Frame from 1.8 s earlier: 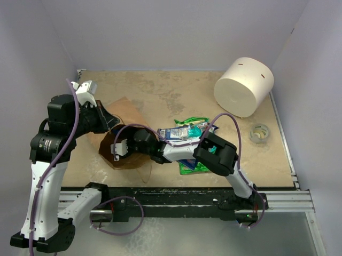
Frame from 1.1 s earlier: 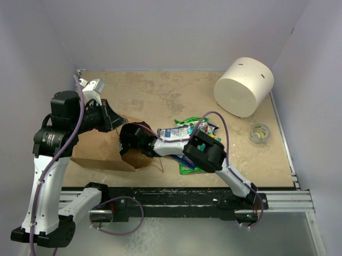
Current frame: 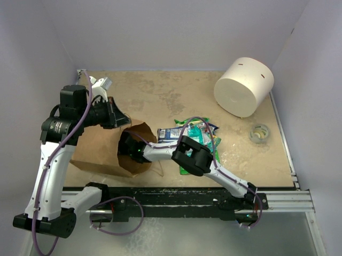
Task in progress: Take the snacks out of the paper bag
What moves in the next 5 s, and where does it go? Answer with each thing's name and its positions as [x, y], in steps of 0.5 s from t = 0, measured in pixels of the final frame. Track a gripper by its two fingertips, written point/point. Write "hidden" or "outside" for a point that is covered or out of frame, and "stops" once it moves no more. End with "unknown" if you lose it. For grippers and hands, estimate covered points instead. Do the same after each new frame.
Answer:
brown paper bag: [112, 148] [120, 145] [132, 144] [135, 143] [134, 139] [134, 139] [135, 140] [135, 141] [135, 141] [134, 139] [127, 130]
small blue snack packet: hidden hidden [141, 138] [148, 134] [165, 122] [200, 100] [212, 122] [215, 131] [214, 135] stops
small red snack packet: hidden hidden [128, 141] [128, 141] [129, 142] [129, 142] [129, 142] [129, 142] [129, 142] [129, 142] [122, 137]
robot's left gripper: [131, 120]/[131, 120] [122, 117]/[122, 117] [117, 113]/[117, 113] [119, 112]/[119, 112] [118, 110]/[118, 110] [118, 110]/[118, 110] [118, 110]/[118, 110] [118, 110]/[118, 110] [118, 110]/[118, 110] [115, 103]/[115, 103] [98, 86]/[98, 86]
robot's right gripper: [106, 142]/[106, 141] [120, 128]/[120, 126] [130, 143]/[130, 141] [139, 139]/[139, 137] [162, 122]/[162, 120] [200, 105]/[202, 104] [209, 122]/[211, 122] [214, 129]/[216, 129] [209, 134]/[216, 135] [206, 135]/[220, 135] [205, 120]/[222, 118]

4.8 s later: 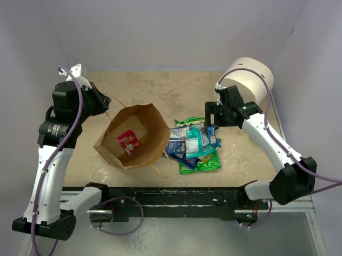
brown paper bag: [133, 137] [120, 122] [119, 128] [124, 141] [125, 142] [124, 144] [123, 145] [124, 143] [130, 139] [133, 135] [137, 135]
small red snack packet: [129, 142] [115, 132] hidden hidden hidden hidden hidden hidden hidden hidden hidden
robot's left gripper: [109, 98]/[109, 98] [99, 74]/[99, 74] [125, 116]/[125, 116] [124, 126]/[124, 126] [124, 125]/[124, 125] [126, 124]/[126, 124] [131, 122]/[131, 122] [136, 123]/[136, 123] [130, 126]/[130, 126] [118, 125]/[118, 125] [116, 118]/[116, 118]
robot's right gripper: [206, 125]/[222, 124] [204, 117]/[220, 114] [175, 133]/[185, 121] [154, 169]/[150, 154] [122, 162]/[123, 151] [111, 153]/[115, 140] [106, 150]/[115, 134] [105, 141]/[115, 127] [114, 131]/[121, 124] [123, 127]/[123, 127] [124, 135]/[124, 135]

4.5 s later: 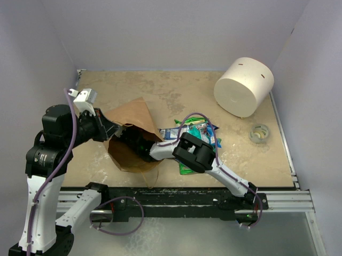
brown paper bag: [133, 135] [137, 135] [141, 134] [143, 134] [135, 133] [129, 134] [124, 131] [131, 133] [139, 130] [130, 136] [122, 139]
small red snack packet: hidden hidden hidden hidden hidden hidden [155, 77] [196, 98] hidden hidden hidden
robot's left gripper: [120, 126]/[120, 126] [115, 119]/[115, 119] [116, 114]/[116, 114] [115, 108]/[115, 108] [108, 100]/[108, 100] [106, 93]/[106, 93] [112, 86]/[112, 86] [120, 94]/[120, 94] [117, 99]/[117, 99] [101, 129]/[102, 128] [91, 134]/[100, 126]
robot's right gripper: [122, 127]/[122, 127] [124, 133]/[124, 133] [123, 144]/[123, 144] [124, 144]/[124, 144] [125, 133]/[125, 133] [130, 109]/[130, 109] [154, 72]/[154, 72] [198, 80]/[198, 80] [201, 103]/[201, 103] [197, 114]/[197, 114] [197, 123]/[197, 123]

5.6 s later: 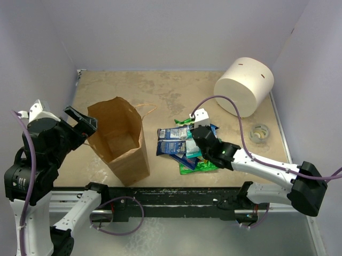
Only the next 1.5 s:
robot's left gripper: [78, 133]/[95, 119] [59, 124]/[80, 111] [55, 107]/[78, 96] [48, 94]/[73, 85]
robot's right gripper: [198, 129]/[200, 129] [189, 124]/[204, 118] [185, 98]/[208, 93] [217, 81]/[244, 80]

